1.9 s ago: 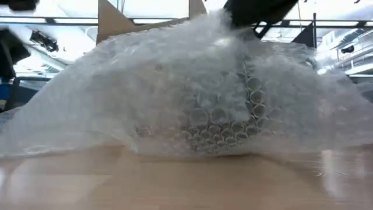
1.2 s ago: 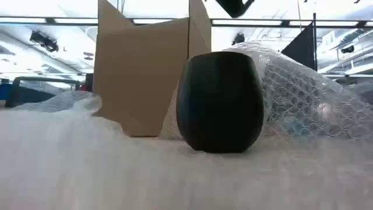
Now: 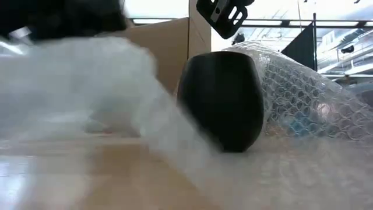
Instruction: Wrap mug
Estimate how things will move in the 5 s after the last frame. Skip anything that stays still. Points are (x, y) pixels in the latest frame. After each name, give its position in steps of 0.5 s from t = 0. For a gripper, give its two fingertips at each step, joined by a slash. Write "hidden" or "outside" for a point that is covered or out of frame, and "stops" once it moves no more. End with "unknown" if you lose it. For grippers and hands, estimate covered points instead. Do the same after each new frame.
clear bubble wrap sheet: (207, 125) (256, 114) (237, 127) (213, 146) (212, 146) (201, 137) (185, 113) (207, 82) (221, 88) (209, 89) (198, 90)
left gripper: (119, 58)/(125, 52) (170, 32)/(167, 28) outside outside outside (32, 101)/(24, 98) (94, 42)/(89, 37) (159, 35)/(154, 32) (170, 43)/(165, 40) (158, 48)/(160, 44) (143, 46)/(148, 45)
right gripper: (216, 12)/(225, 38) outside outside (227, 4)/(231, 2) (227, 4)/(231, 2) (227, 4)/(231, 2) outside outside outside outside (197, 35)/(235, 33)

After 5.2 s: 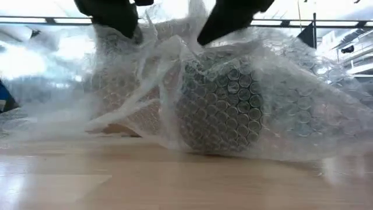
clear bubble wrap sheet: (195, 90) (195, 90) (201, 85) (195, 86) (189, 86) (197, 90) (205, 93) (219, 93) (235, 93) (244, 93) (247, 93)
left gripper: (134, 41)/(140, 43) (128, 55)/(135, 54) (143, 32)/(152, 28) outside outside (19, 88)/(12, 85) (69, 88)/(64, 86) (120, 77)/(107, 82) (168, 64)/(145, 76) (195, 59)/(167, 74) (200, 56)/(171, 75)
right gripper: (200, 44)/(230, 38) (211, 63)/(220, 59) (201, 63)/(211, 59) (212, 73)/(221, 71) (221, 82)/(228, 80) (214, 82)/(222, 80) (212, 82)/(219, 80) (212, 80)/(220, 79) (212, 77)/(221, 77) (213, 71)/(221, 71) (213, 48)/(220, 47)

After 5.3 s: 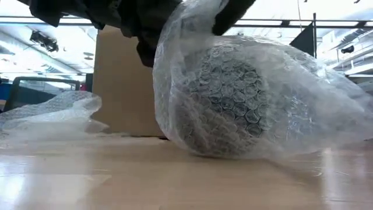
black mug: (221, 102) (221, 102) (224, 102) (230, 101) (232, 100) (233, 100) (231, 100) (229, 100) (227, 100) (226, 100) (219, 100)
clear bubble wrap sheet: (249, 93) (252, 93) (256, 94) (258, 95) (257, 94) (259, 94) (258, 95) (257, 95) (256, 94) (255, 93) (251, 96)
left gripper: (204, 54)/(174, 76) (214, 55)/(181, 79) (207, 44)/(176, 69) (191, 19)/(160, 49) (192, 17)/(162, 47) (214, 37)/(185, 56) (192, 37)/(161, 51) (159, 31)/(125, 43) (158, 72)/(137, 69) (174, 128)/(172, 108) (173, 112)/(174, 99)
right gripper: (214, 34)/(219, 33) outside (212, 38)/(219, 39) (225, 61)/(233, 61) (235, 65)/(244, 65) outside outside (221, 63)/(232, 63) (210, 50)/(225, 50) (197, 23)/(216, 23) (196, 38)/(207, 39)

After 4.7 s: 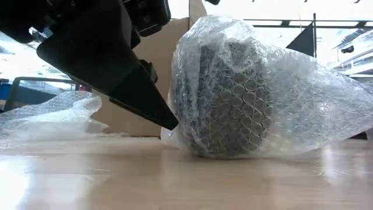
black mug: (226, 100) (214, 100) (214, 101) (217, 102) (219, 102) (224, 103) (227, 102) (231, 100) (229, 101) (226, 102) (233, 101)
clear bubble wrap sheet: (255, 93) (248, 97) (248, 97) (249, 99) (251, 100) (254, 100) (256, 99) (261, 98) (259, 100) stops
left gripper: (175, 127)/(173, 108) (172, 102)/(175, 93) (168, 86)/(175, 79) (148, 61)/(150, 55) (128, 35)/(124, 31) (121, 26)/(116, 22) (123, 26)/(118, 23) (124, 27)/(119, 23) (125, 28)/(120, 24) (126, 28)/(120, 25) (122, 29)/(117, 25)
right gripper: (201, 0)/(214, 4) (192, 63)/(203, 63) (190, 64)/(198, 64) (197, 67)/(204, 67) (204, 69)/(211, 69) (214, 77)/(221, 77) (213, 73)/(220, 73) (227, 81)/(235, 81) (221, 80)/(229, 81) (206, 63)/(213, 64) (224, 66)/(233, 67)

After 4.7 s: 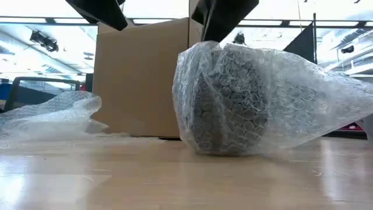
black mug: (226, 102) (238, 101) (255, 98) (255, 97) (263, 98) (270, 99) (275, 100) (275, 100) (275, 100) (275, 100) (251, 65)
clear bubble wrap sheet: (255, 99) (259, 100) (236, 95) (236, 96) (246, 97) (256, 98) (262, 99) (262, 99) (262, 99) (262, 99) (240, 66)
left gripper: (125, 29)/(120, 25) (121, 29)/(115, 26) (120, 29)/(115, 25) (121, 29)/(115, 25) (121, 29)/(116, 25) (121, 29)/(116, 25) (122, 28)/(116, 25) (123, 28)/(118, 24) (124, 27)/(119, 24) (141, 27)/(136, 24) outside
right gripper: (201, 54)/(207, 55) (239, 75)/(251, 76) (255, 65)/(267, 65) (224, 55)/(234, 57) (232, 59)/(241, 60) (239, 63)/(248, 64) (244, 65)/(252, 67) outside outside (279, 54)/(290, 57) outside

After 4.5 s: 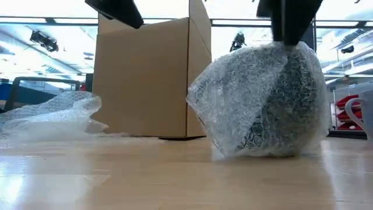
black mug: (275, 100) (251, 65) (228, 31) (207, 4) (201, 7) (195, 10) (205, 7) (214, 3) (221, 0) hidden hidden
clear bubble wrap sheet: (262, 99) (240, 66) (219, 33) (200, 7) (196, 9) (191, 10) (202, 7) (214, 3) (223, 0) hidden hidden
cardboard box: (152, 75) (152, 75) (152, 75) (152, 75) (152, 75) (152, 75) (149, 72) (146, 70) (144, 67) (147, 66) (149, 64)
crumpled bubble wrap pile: (48, 118) (48, 118) (48, 118) (48, 118) (48, 118) (48, 118) (43, 119) (38, 119) (32, 120) (25, 119) (23, 118)
left gripper: (141, 27)/(136, 24) outside outside outside outside (152, 25)/(146, 22) outside outside outside outside outside

